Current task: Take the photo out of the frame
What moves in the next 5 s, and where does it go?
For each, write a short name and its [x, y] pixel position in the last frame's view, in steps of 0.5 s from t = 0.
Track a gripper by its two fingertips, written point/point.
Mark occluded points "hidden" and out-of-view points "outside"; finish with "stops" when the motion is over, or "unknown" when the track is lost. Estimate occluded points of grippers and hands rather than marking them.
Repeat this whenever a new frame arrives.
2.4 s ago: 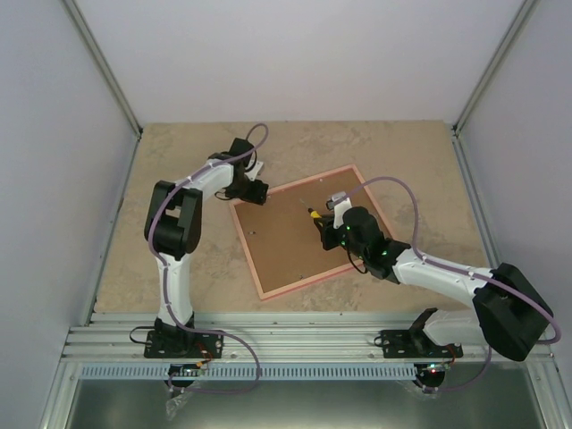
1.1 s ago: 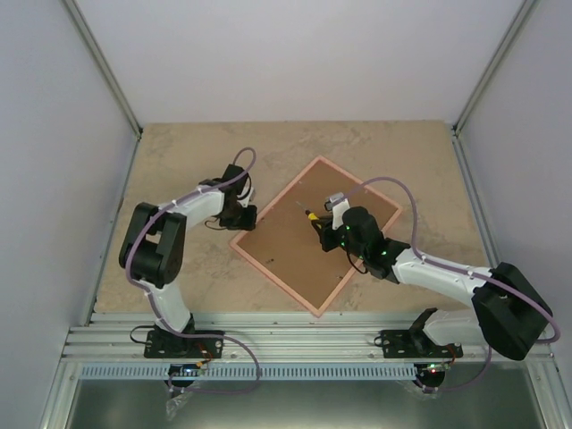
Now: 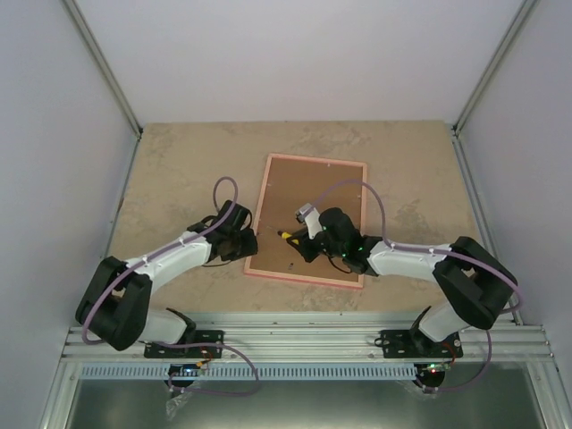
yellow and black screwdriver: [284, 235] [277, 242] [276, 245] [274, 244] [274, 243] [281, 235] [280, 238] [281, 240] [288, 238] [295, 232] [299, 230]
robot's left gripper: [247, 248]/[256, 246] [242, 246]/[256, 243] [249, 245]/[255, 244] [251, 245]/[256, 244] [252, 244]/[256, 244] [252, 245]/[256, 245] [251, 247]/[256, 246] [251, 247]/[256, 246] [251, 249]/[256, 248] [243, 260]/[254, 258] [239, 228]/[255, 223]
robot's right gripper: [288, 240]/[291, 237] [281, 247]/[285, 244] [279, 250]/[283, 247] [278, 247]/[282, 245] [278, 247]/[282, 244] [284, 239]/[288, 237] [283, 243]/[287, 240] [285, 245]/[290, 243] [291, 243]/[296, 240] [299, 238]/[304, 235] [302, 236]/[307, 233]

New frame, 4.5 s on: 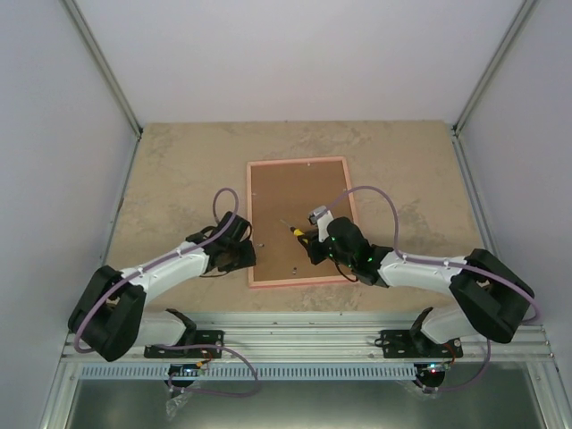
pink wooden picture frame: [300, 218] [300, 218] [301, 218] [301, 218] [308, 234] [310, 240] stops
yellow and black screwdriver: [296, 231] [299, 230] [300, 229] [300, 228] [292, 229] [278, 230] [273, 229] stops
robot's left gripper: [242, 260]/[255, 257] [238, 225]/[255, 221] [243, 210]/[256, 207] [250, 213]/[253, 212] [252, 227]/[256, 226] [255, 233]/[258, 232] stops
robot's right gripper: [299, 237]/[304, 235] [302, 235]/[307, 233] [303, 234]/[308, 232] [303, 234]/[308, 232] [296, 234]/[301, 231] [280, 233]/[284, 231] [275, 233]/[280, 231] stops

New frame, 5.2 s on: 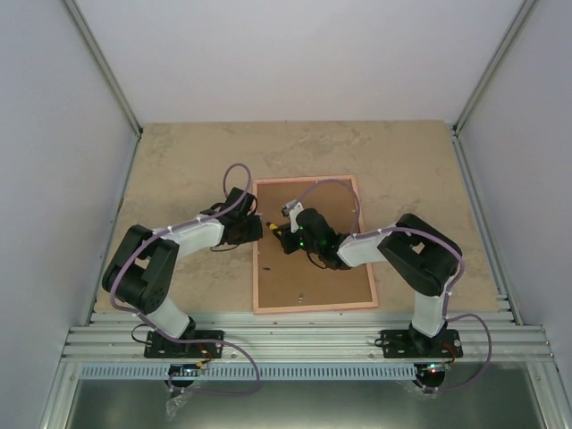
yellow and black screwdriver: [273, 227] [273, 227] [274, 226] [285, 218] [280, 223] [277, 227] stops
robot's right gripper: [275, 230]/[279, 228] [275, 229]/[279, 228] [278, 229]/[282, 227] [287, 223]/[291, 222] [282, 229]/[286, 228] stops

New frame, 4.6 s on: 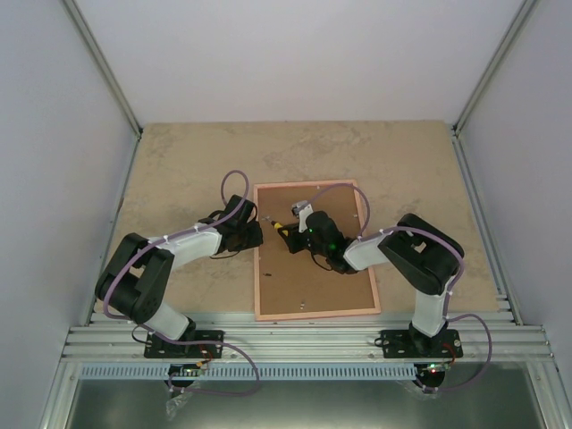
pink wooden picture frame: [312, 246] [312, 246] [310, 246] [304, 246] [298, 243] [298, 242] [298, 242] [298, 242] [299, 243] [312, 231] [320, 226]
yellow and black screwdriver: [277, 226] [277, 227] [282, 219] [295, 212] [309, 209] [313, 207] stops
robot's left gripper: [255, 238]/[259, 237] [255, 238]/[259, 237] [255, 238]/[259, 237] [246, 247]/[250, 245] [244, 258]/[250, 253] [231, 221]/[253, 210] [244, 187]/[269, 187] [250, 188]/[271, 193] [253, 191]/[267, 194] [258, 193]/[264, 194] [252, 209]/[257, 208]
robot's right gripper: [279, 230]/[283, 229] [280, 231]/[284, 230] [281, 231]/[285, 229] [298, 216]/[303, 214] [310, 214]/[315, 212] [316, 212]/[321, 210] stops

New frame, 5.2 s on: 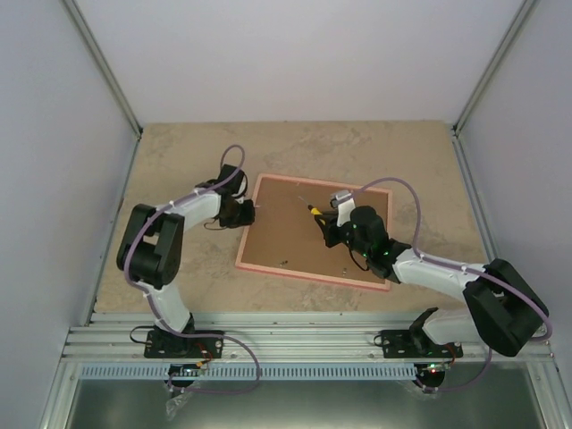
yellow and black screwdriver: [314, 211] [304, 217] [290, 223] [278, 228] [274, 228] [271, 229] [272, 229] stops
robot's left gripper: [246, 222]/[251, 221] [247, 243]/[254, 241] [242, 247]/[253, 244] [247, 241]/[253, 240] stops
robot's right gripper: [316, 216]/[321, 214] [305, 223]/[309, 221] [291, 230]/[295, 227] [280, 231]/[283, 229] [274, 230]/[278, 227] [273, 233]/[277, 230] [274, 234]/[277, 230] [277, 234]/[280, 230] [282, 236]/[285, 233] [276, 237]/[279, 234] [277, 239]/[280, 235]

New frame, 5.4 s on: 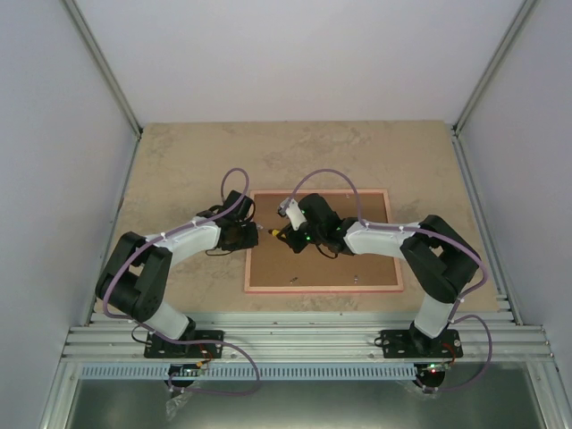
pink wooden picture frame: [322, 239] [317, 237] [312, 235] [312, 235] [311, 235] [311, 235] [313, 233] [315, 231] [316, 225] [313, 216] [306, 213]
yellow and black screwdriver: [274, 232] [284, 225] [295, 217] [298, 215] [301, 213] [303, 212] [303, 211] [303, 211] [303, 211] [300, 213] [294, 218]
robot's left gripper: [248, 241]/[252, 240] [247, 243]/[251, 242] [243, 254]/[246, 252] [246, 265]/[253, 260] [232, 224]/[253, 218] [237, 200]/[261, 204] [239, 207]/[261, 211] [246, 207]/[262, 210] [248, 209]/[256, 210] [243, 225]/[251, 224] [245, 241]/[251, 240]
robot's right gripper: [278, 236]/[282, 233] [283, 235]/[287, 232] [298, 222]/[302, 219] [302, 218]/[306, 216] [304, 218]/[308, 216] [306, 217]/[310, 214] [306, 216]/[310, 213] [306, 216]/[310, 213] [306, 216]/[310, 213] [304, 219]/[309, 216] [293, 227]/[296, 224]

